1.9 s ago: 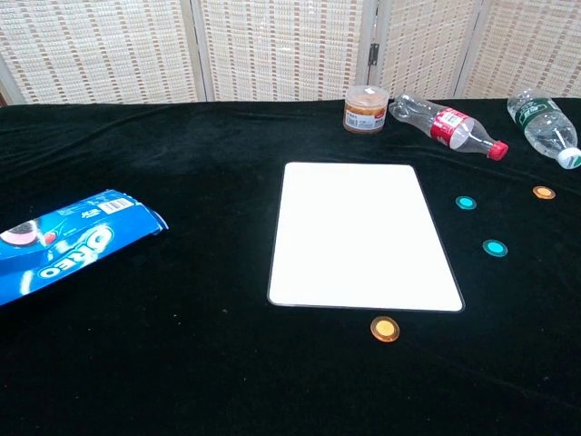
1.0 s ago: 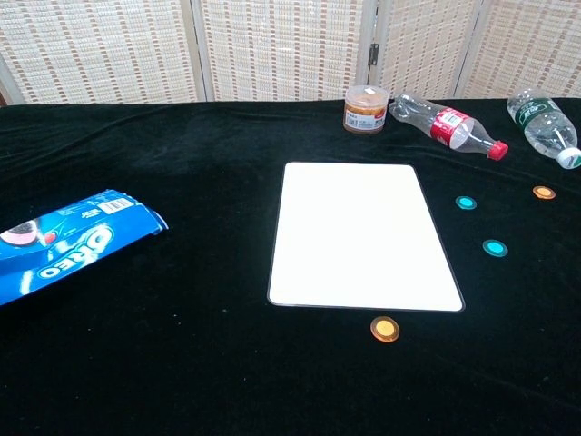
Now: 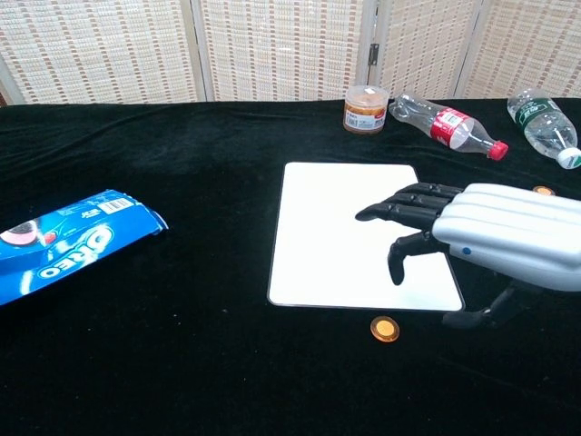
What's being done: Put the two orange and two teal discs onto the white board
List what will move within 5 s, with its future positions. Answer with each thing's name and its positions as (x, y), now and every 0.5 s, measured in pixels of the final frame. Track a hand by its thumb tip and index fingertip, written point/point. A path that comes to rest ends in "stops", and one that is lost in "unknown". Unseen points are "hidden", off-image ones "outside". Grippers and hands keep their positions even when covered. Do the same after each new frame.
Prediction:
orange disc: (385, 329) (385, 329) (385, 329) (383, 328) (388, 308) (358, 263) (338, 272) stops
five-fingered robot hand: (445, 319)/(398, 282) (410, 338)/(369, 306) (401, 344)/(366, 322) (392, 343)/(367, 325) (395, 324)/(373, 303) (363, 279)/(343, 256) (368, 258)/(336, 230) (471, 195)/(446, 164) (556, 193)/(543, 169) (555, 198)/(545, 178) (552, 200)/(541, 183)

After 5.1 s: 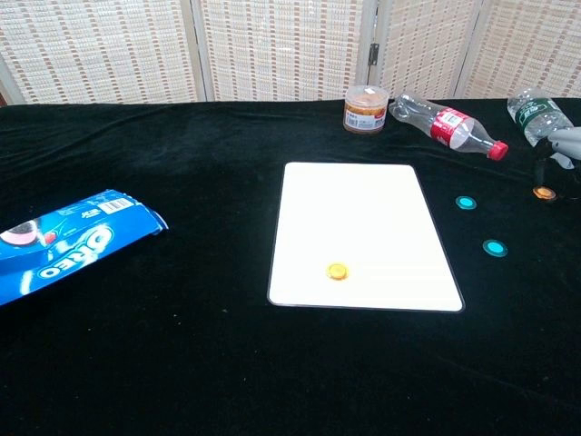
orange disc: (545, 193) (545, 193) (542, 190) (486, 180) (403, 225) (374, 257) (368, 264) (365, 271) stops
five-fingered robot hand: (551, 201)/(539, 184) (550, 201)/(537, 184) (547, 198)/(535, 183) (488, 191)/(476, 173) (412, 238)/(391, 219) (383, 269)/(361, 251) (377, 274)/(350, 254) (389, 264)/(340, 226) (461, 233)/(407, 171) (514, 256)/(473, 214) (506, 260)/(482, 234)

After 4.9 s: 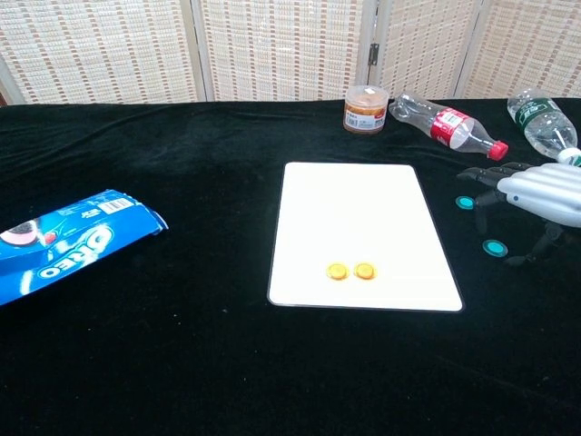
teal disc: (495, 248) (494, 247) (492, 242) (458, 225) (372, 206) (342, 215) (332, 221) (333, 228) stops
five-fingered robot hand: (507, 261)/(482, 233) (503, 258)/(481, 237) (498, 253)/(480, 236) (463, 236)/(446, 219) (376, 217)/(360, 201) (347, 224)/(330, 211) (348, 217)/(329, 202) (409, 189)/(387, 169) (482, 200)/(466, 183) (468, 208)/(451, 189) (466, 212)/(451, 193)

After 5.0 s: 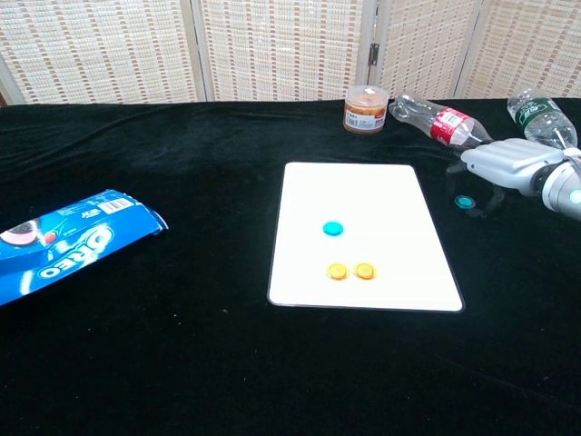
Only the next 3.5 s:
teal disc: (465, 202) (464, 200) (458, 192) (413, 201) (374, 214) (364, 221) (359, 228) (359, 228)
five-fingered robot hand: (466, 212)/(451, 193) (467, 209)/(454, 196) (461, 203)/(448, 188) (418, 212)/(401, 198) (381, 225)/(362, 212) (372, 231)/(352, 217) (382, 219)/(356, 198) (433, 170)/(398, 132)

